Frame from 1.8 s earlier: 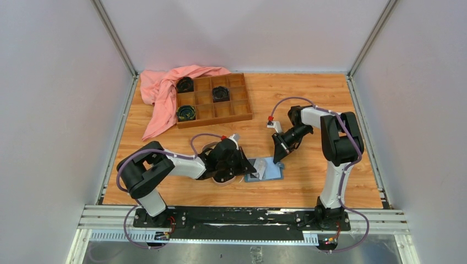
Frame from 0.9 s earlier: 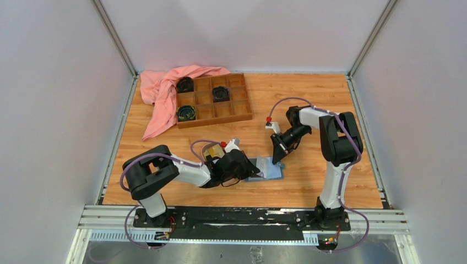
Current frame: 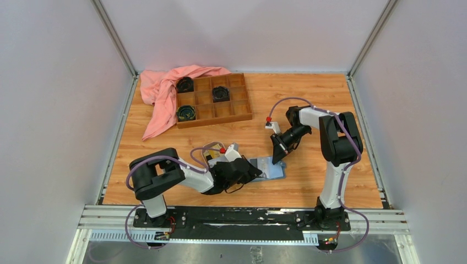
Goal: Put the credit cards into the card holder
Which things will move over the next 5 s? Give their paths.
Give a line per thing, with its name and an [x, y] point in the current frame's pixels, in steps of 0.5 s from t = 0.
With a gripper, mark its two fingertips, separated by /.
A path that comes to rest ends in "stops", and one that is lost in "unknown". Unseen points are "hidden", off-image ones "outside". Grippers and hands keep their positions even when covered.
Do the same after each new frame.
silver credit card: [262, 168] [264, 168] [266, 168] [267, 168] [268, 168] [268, 169] [272, 169] stops
robot's left gripper: [261, 171]/[261, 171] [262, 171]/[262, 171] [265, 172]/[265, 172] [265, 173]/[267, 172] [265, 174]/[268, 172] [265, 174]/[268, 172] [265, 174]/[268, 172] [265, 174]/[269, 172] [264, 175]/[268, 173] [257, 163]/[263, 165] [226, 146]/[239, 153]
robot's right gripper: [273, 163]/[273, 163] [272, 164]/[272, 164] [272, 163]/[272, 163] [262, 159]/[263, 159] [255, 161]/[255, 161] [259, 165]/[259, 165] [263, 166]/[263, 166] [270, 165]/[270, 165] [266, 163]/[266, 163] [281, 150]/[285, 137] [281, 164]/[286, 156]

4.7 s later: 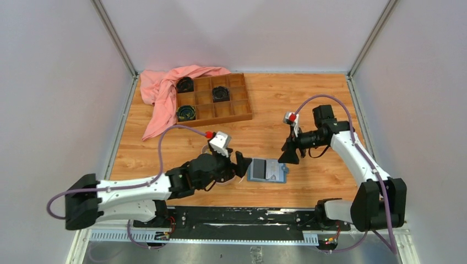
silver credit card: [273, 171] [273, 171] [273, 171] [273, 168] [274, 165] [272, 163] [271, 163] [271, 162] [270, 162] [269, 162] [265, 164]
robot's left gripper: [233, 149]/[252, 158] [246, 157]/[252, 161] [262, 168]/[265, 170] [260, 166]/[264, 169] [258, 162]/[263, 165] [260, 166]/[265, 167] [262, 166]/[266, 167] [263, 166]/[266, 167] [263, 166]/[267, 167] [261, 166]/[266, 167] [252, 162]/[259, 163]
robot's right gripper: [278, 160]/[281, 150] [281, 166]/[285, 160] [276, 172]/[277, 169] [283, 172]/[284, 171] [278, 158]/[281, 156] [276, 164]/[278, 161] [278, 166]/[281, 162] [278, 166]/[282, 162] [277, 166]/[279, 164] [273, 165]/[274, 164] [271, 166]/[271, 166]

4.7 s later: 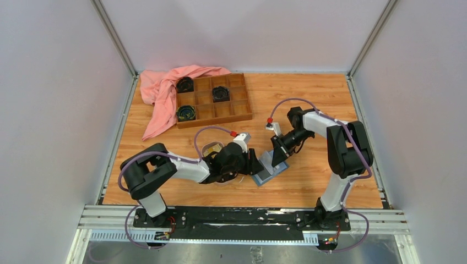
blue card holder: [269, 168] [264, 172] [263, 174] [263, 175] stops
black credit card: hidden [224, 171] [224, 171] [224, 171] [224, 171] [224, 171] [224, 171] [224, 171] [223, 169] [224, 165] [238, 167]
robot's left gripper: [256, 166]/[263, 167] [249, 158]/[256, 159] [237, 157]/[244, 158] [229, 158]/[236, 159] [215, 156]/[228, 159] [212, 155]/[227, 166] [218, 156]/[225, 164] [221, 163]/[224, 167] [222, 162]/[223, 162] [221, 157]/[221, 157] [237, 164]/[237, 164]
robot's right gripper: [272, 165]/[273, 165] [268, 169]/[269, 167] [262, 177]/[263, 173] [258, 185]/[259, 182] [259, 176]/[259, 171] [258, 165]/[256, 155] [261, 167]/[259, 158] [262, 167]/[260, 159] [263, 168]/[261, 160] [261, 166]/[259, 159] [256, 163]/[254, 157]

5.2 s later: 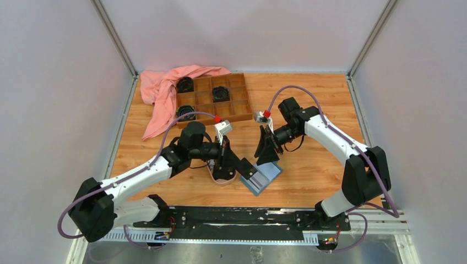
black credit card: [246, 168] [252, 170] [255, 169] [257, 170] [263, 166] [266, 158] [266, 162] [266, 163] stops
robot's left gripper: [242, 164]/[242, 164] [248, 165]/[248, 165] [251, 163]/[251, 163] [253, 163]/[253, 163] [240, 159]/[245, 164] [254, 171]/[255, 171] [254, 179]/[254, 179] stops
robot's right gripper: [257, 163]/[255, 156] [259, 160]/[257, 153] [257, 160]/[256, 155] [255, 159]/[255, 159] [260, 157]/[260, 157] [267, 148]/[267, 148] [266, 151]/[266, 151] [266, 153]/[266, 153] [264, 156]/[264, 156] stops

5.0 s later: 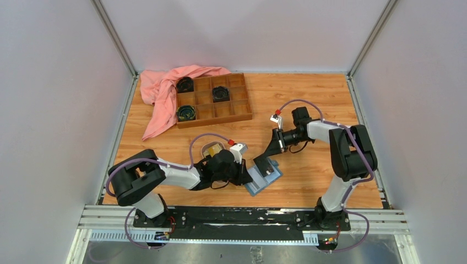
robot's right gripper: [263, 155]/[263, 155] [263, 157]/[263, 157] [263, 156]/[263, 156] [263, 157]/[263, 157] [264, 157]/[264, 157] [263, 157]/[263, 157] [263, 158]/[263, 158] [264, 157]/[264, 157] [264, 158]/[264, 158] [264, 161]/[264, 161] [264, 165]/[264, 165]

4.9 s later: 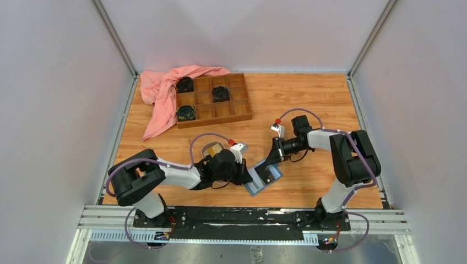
black credit card: [265, 174] [264, 176] [261, 174] [260, 175] [259, 176] [257, 176] [256, 176] stops
robot's left gripper: [252, 179]/[252, 179] [252, 179]/[252, 179] [251, 179]/[251, 179] [248, 175]/[252, 177] [243, 184]/[245, 185] [247, 188]/[248, 188] [250, 187]/[251, 187] [245, 185]/[248, 186] [236, 181]/[245, 184] [238, 188]/[249, 188] [246, 187]/[258, 187]
robot's right gripper: [264, 164]/[264, 164] [261, 168]/[261, 168] [258, 165]/[258, 165] [258, 166]/[258, 166] [257, 166]/[257, 166] [256, 166]/[256, 166] [252, 166]/[254, 166] [258, 156]/[262, 149] [268, 161]/[272, 152] [270, 165]/[275, 159] [270, 162]/[272, 161]

